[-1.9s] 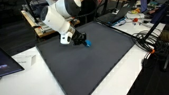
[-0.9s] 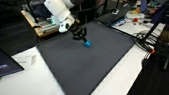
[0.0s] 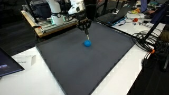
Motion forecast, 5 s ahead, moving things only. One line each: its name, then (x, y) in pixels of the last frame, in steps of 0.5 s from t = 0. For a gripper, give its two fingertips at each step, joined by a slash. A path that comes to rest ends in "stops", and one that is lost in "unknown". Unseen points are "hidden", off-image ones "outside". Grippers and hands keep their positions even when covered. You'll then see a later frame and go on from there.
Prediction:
small knife with black handle: (87, 35) (86, 34) (88, 31) (89, 28) (90, 26) (86, 29) (84, 30) (82, 32) (83, 34) (84, 36) (85, 37)
gripper: (86, 34)/(88, 33) (86, 33)/(87, 33) (89, 24)/(91, 24) (89, 22)/(90, 21) (89, 24)/(90, 24) (85, 28)/(87, 27) (83, 29)/(84, 28) (81, 31)/(82, 30) (82, 33)/(83, 33) (83, 35)/(84, 34) (84, 36)/(85, 36)

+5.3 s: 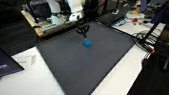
small knife with black handle: (86, 38) (87, 38) (88, 38) (89, 38) (88, 37) (88, 35) (87, 33) (86, 31) (86, 29) (88, 26) (90, 22)
gripper: (85, 37)/(86, 37) (87, 37)/(88, 37) (88, 37)/(89, 37) (88, 37)/(89, 37) (87, 36)/(88, 36) (87, 34)/(88, 34) (87, 32)/(88, 32) (86, 31)/(87, 30) (85, 28)/(87, 28) (87, 24)/(88, 24) (90, 20)/(92, 20)

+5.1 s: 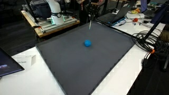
small knife with black handle: (91, 22) (93, 22) (96, 22) (97, 24) (99, 26) (100, 29) (100, 31) (100, 33) (100, 34) (99, 32) (98, 31)
gripper: (91, 20)/(92, 20) (93, 19)/(94, 19) (96, 18)/(98, 19) (100, 19)/(101, 19) (101, 22)/(102, 23) (101, 27)/(102, 28) (101, 30)/(102, 31) (102, 31)/(102, 32) (101, 32)/(101, 33) (102, 30)/(103, 31) (99, 29)/(100, 29)

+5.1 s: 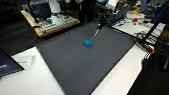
small knife with black handle: (98, 30) (96, 31) (95, 33) (94, 33) (94, 33) (93, 34) (93, 34) (93, 33) (93, 33) (93, 33) (92, 32)
gripper: (99, 28)/(100, 29) (97, 30)/(98, 30) (95, 31)/(96, 32) (94, 32)/(95, 32) (94, 32)/(95, 32) (93, 32)/(94, 32) (93, 32)/(94, 32) (93, 32)/(94, 31) (93, 32)/(94, 31) (92, 32)/(93, 31) (91, 31)/(91, 30)

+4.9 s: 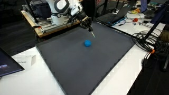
small knife with black handle: (92, 32) (91, 33) (89, 35) (88, 37) (88, 37) (89, 39) (91, 37) (91, 35) (89, 38) (87, 41) (87, 41)
gripper: (91, 31)/(92, 30) (89, 31)/(90, 30) (88, 34)/(89, 33) (87, 36)/(88, 35) (86, 37)/(87, 36) (87, 38)/(88, 37) (90, 34)/(91, 34) (90, 34)/(91, 33) (88, 37)/(89, 36) (86, 39)/(87, 38) (87, 39)/(88, 39)

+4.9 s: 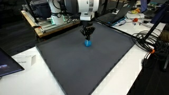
small knife with black handle: (87, 41) (87, 42) (87, 42) (87, 42) (87, 42) (87, 39) (87, 36) (87, 33) (87, 32) (85, 33) (84, 35)
gripper: (87, 39)/(88, 39) (87, 40)/(88, 40) (87, 40)/(88, 40) (87, 40)/(88, 40) (86, 40)/(88, 39) (86, 38)/(87, 37) (86, 34)/(87, 33) (86, 31)/(87, 31) (86, 30)/(87, 29) (83, 31)/(84, 31) (83, 33)/(84, 33)

